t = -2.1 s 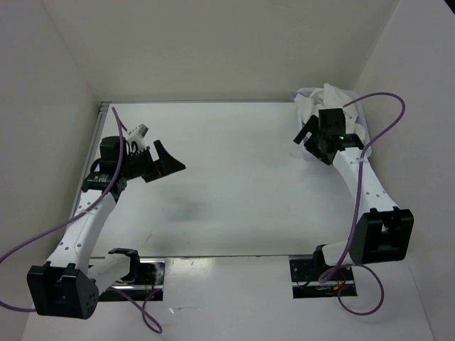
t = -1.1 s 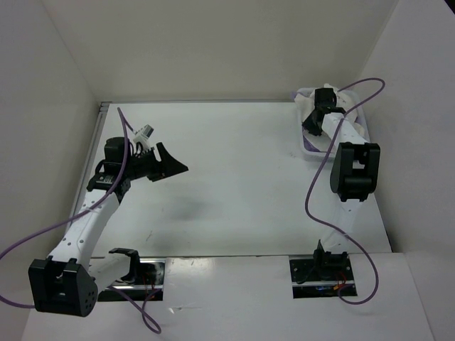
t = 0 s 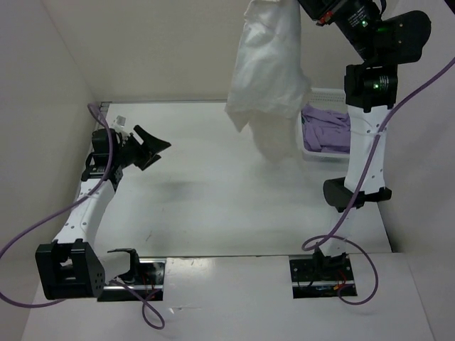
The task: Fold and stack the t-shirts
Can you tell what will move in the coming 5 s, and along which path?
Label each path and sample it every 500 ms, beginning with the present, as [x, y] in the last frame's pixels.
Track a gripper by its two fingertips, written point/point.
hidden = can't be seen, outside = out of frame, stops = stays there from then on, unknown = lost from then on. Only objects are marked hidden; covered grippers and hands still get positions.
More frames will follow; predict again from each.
white t-shirt: [268, 80] [240, 163] [231, 188] [232, 188] [232, 188] [214, 165] [210, 156] [210, 152] [210, 151] [210, 151] [205, 157]
robot's left gripper: [161, 155]/[170, 144] [158, 157]/[170, 147] [175, 206]/[190, 199] [192, 223]/[199, 220] [196, 222]/[196, 222] [187, 194]/[187, 194] [158, 110]/[159, 109] [147, 186]/[158, 178] [149, 180]/[151, 178] [153, 170]/[155, 167] [148, 170]/[148, 170]
robot's right gripper: outside [265, 99]/[266, 101] [267, 146]/[267, 147] [235, 180]/[243, 181] [236, 173]/[243, 174] [240, 170]/[240, 170] [274, 165]/[274, 165] [276, 181]/[276, 181] stops

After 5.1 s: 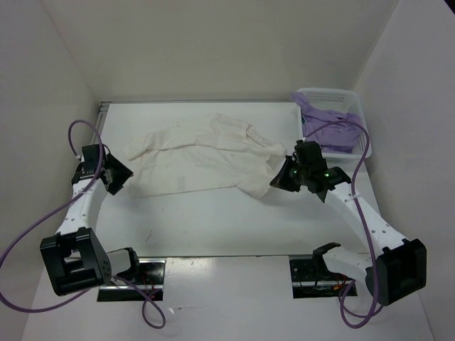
white t-shirt: [205, 158] [205, 158] [205, 158] [206, 154] [216, 135] [209, 153] [205, 115] [201, 107] [200, 150] [204, 164] [201, 158]
robot's left gripper: [122, 186]/[131, 175] [131, 206]/[135, 199] [132, 198]/[134, 193] [127, 182]/[127, 182] [113, 101]/[113, 101] [97, 83]/[97, 83] [104, 78]/[104, 78] [80, 64]/[80, 64] [102, 141]/[102, 141] [120, 182]/[120, 182] [123, 180]/[123, 180]
robot's right gripper: [271, 183]/[271, 183] [270, 184]/[270, 184] [270, 185]/[270, 185] [273, 180]/[273, 180] [317, 94]/[317, 94] [312, 61]/[312, 61] [282, 51]/[282, 51] [312, 56]/[312, 56] [298, 166]/[298, 166] [292, 207]/[292, 207] [275, 159]/[275, 159]

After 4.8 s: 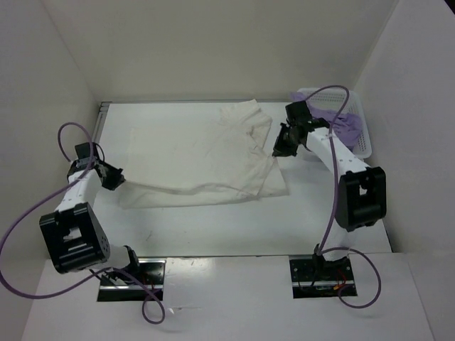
white t-shirt: [203, 160] [199, 155] [197, 154] [196, 153] [194, 151] [194, 151] [194, 151] [194, 151] [194, 151] [194, 151] [198, 151]
robot's left gripper: [123, 180]/[123, 180] [123, 171]/[123, 171] [111, 174]/[115, 166] [124, 201]/[126, 194] [122, 198]/[122, 198] [116, 188]/[116, 188] [117, 189]/[117, 189] [117, 188]/[117, 188] [120, 186]/[120, 186] stops
robot's right gripper: [274, 155]/[274, 155] [264, 134]/[264, 134] [266, 153]/[273, 156] [273, 172]/[275, 173] [273, 172]/[281, 177] [269, 172]/[277, 177] [271, 178]/[279, 184] [276, 169]/[286, 177] [274, 177]/[277, 180] [270, 184]/[276, 192] [268, 177]/[271, 181]

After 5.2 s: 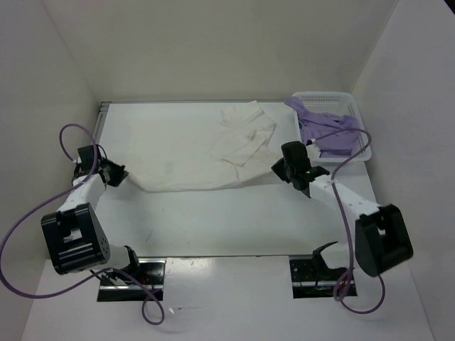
white t-shirt: [200, 151] [210, 133] [210, 126] [200, 119] [202, 72] [205, 138] [205, 148] [205, 158] [206, 162] [206, 162] [206, 166]
robot's left gripper: [126, 173]/[126, 173] [100, 117]/[100, 117] [77, 81]/[77, 81] [112, 101]/[112, 101] [94, 61]/[94, 61] [127, 146]/[127, 146] [124, 176]/[124, 176] [116, 199]/[117, 196] [125, 181]/[127, 178] [172, 196]/[172, 196] [171, 211]/[173, 209]
robot's right gripper: [274, 167]/[274, 167] [315, 95]/[315, 95] [327, 52]/[327, 52] [269, 73]/[269, 73] [299, 30]/[299, 30] [279, 155]/[279, 155] [286, 177]/[286, 177] [289, 190]/[289, 190] [282, 180]/[282, 180] [240, 196]/[240, 196] [241, 206]/[241, 206]

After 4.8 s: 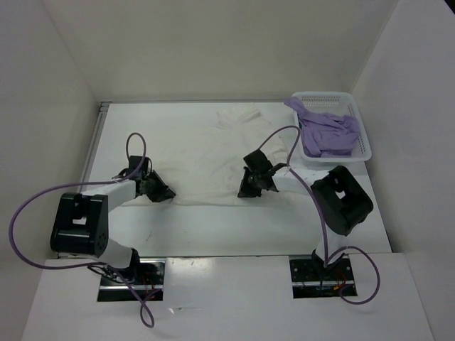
white t-shirt: [206, 162] [206, 172] stops
robot's left gripper: [173, 196]/[174, 195] [169, 212]/[171, 210] [140, 140]/[144, 135] [126, 132]/[132, 126] [129, 136]/[132, 133] [130, 139]/[130, 139] [129, 136]/[129, 136] [133, 139]/[133, 139] [133, 136]/[133, 136] [137, 139]/[137, 139] [137, 138]/[137, 138]
robot's right gripper: [239, 196]/[239, 196] [250, 214]/[251, 214] [240, 153]/[242, 153] [236, 152]/[237, 152] [238, 146]/[241, 147] [244, 111]/[254, 116] [250, 111]/[261, 115] [253, 113]/[259, 114] [251, 111]/[261, 115] [255, 115]/[260, 117] [251, 115]/[251, 115]

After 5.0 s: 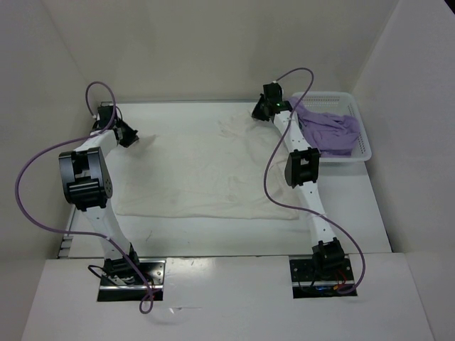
white t-shirt: [206, 173] [206, 173] [206, 174] [207, 179] [209, 186] [212, 192] [212, 192] [212, 192] [212, 192] [212, 193] [212, 197]
robot's left gripper: [137, 138]/[137, 138] [136, 137]/[136, 137] [132, 135]/[132, 135] [119, 152]/[119, 152] [120, 162]/[120, 162] [117, 177]/[119, 174] [153, 170]/[156, 167] [152, 180]/[156, 177] [153, 180]/[156, 177] [154, 178]/[157, 175] [154, 175]/[157, 171]
robot's right gripper: [252, 117]/[252, 117] [251, 112]/[251, 112] [259, 122]/[259, 122] [270, 148]/[270, 148] [281, 178]/[281, 178] [284, 190]/[288, 192] [253, 173]/[257, 174] [247, 171]/[256, 172] [250, 176]/[250, 176] [247, 182]/[247, 182] [236, 213]/[237, 213]

